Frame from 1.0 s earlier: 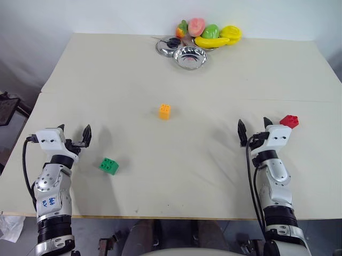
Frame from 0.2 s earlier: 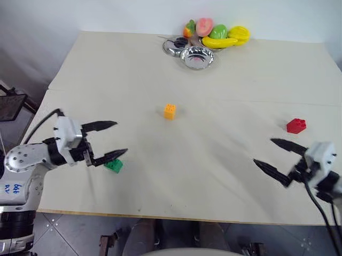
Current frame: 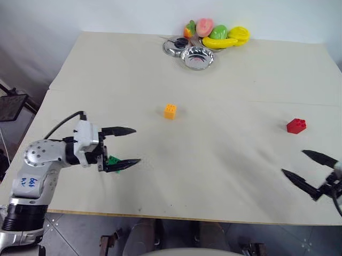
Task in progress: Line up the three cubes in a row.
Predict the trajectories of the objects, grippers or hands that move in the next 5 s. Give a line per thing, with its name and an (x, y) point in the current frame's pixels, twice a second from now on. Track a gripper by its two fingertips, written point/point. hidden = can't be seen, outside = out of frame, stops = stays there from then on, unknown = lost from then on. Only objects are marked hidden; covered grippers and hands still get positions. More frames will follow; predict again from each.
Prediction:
red cube: (296, 126) (291, 123) (297, 124) (279, 126) (246, 135) (236, 142) (235, 143) (239, 145) (238, 144) (239, 145) (241, 145)
green cube: (114, 164) (110, 166) (112, 165) (112, 166) (111, 166) (111, 166) (110, 166) (113, 165) (112, 166) (118, 161) (161, 151)
left gripper: (136, 131)/(141, 159) (154, 126)/(159, 155) (157, 125)/(165, 153) (155, 124)/(163, 153) (150, 127)/(159, 154) (137, 125)/(148, 151) (102, 133)/(117, 155) (53, 170)/(71, 187) (105, 165)/(124, 181) (112, 162)/(123, 167) (156, 149)/(162, 158)
right gripper: (282, 170)/(301, 151) (301, 133)/(332, 131) (285, 122)/(307, 126) (269, 128)/(282, 125) (237, 141)/(240, 130) (230, 148)/(230, 132) (227, 156)/(224, 130) (219, 178)/(212, 145) (237, 175)/(235, 144) (250, 174)/(251, 145) (258, 176)/(263, 148)

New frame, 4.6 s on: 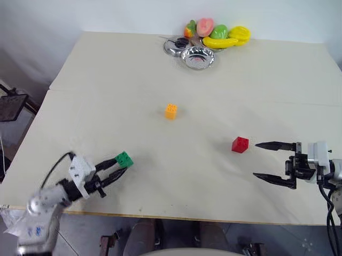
green cube: (124, 160) (170, 149) (207, 140) stops
orange cube: (171, 111) (172, 111) (173, 111) (171, 110) (171, 110) (174, 110) (175, 110) (173, 114) (170, 123) (168, 129) (165, 134)
left gripper: (118, 159)/(128, 167) (166, 146)/(171, 156) (202, 133)/(204, 146) (179, 124)/(182, 144) (109, 120)/(125, 139) (124, 114)/(143, 127) (162, 110)/(177, 119) (168, 112)/(181, 119) (167, 119)/(176, 130) (167, 122)/(171, 138) (166, 126)/(166, 146)
right gripper: (253, 174)/(255, 145) (259, 177)/(265, 148) (263, 178)/(273, 151) (258, 169)/(270, 143) (248, 142)/(265, 119) (250, 140)/(266, 118) (249, 146)/(265, 124) (251, 152)/(268, 129) (255, 158)/(271, 135) (258, 169)/(271, 145) (260, 179)/(271, 154)

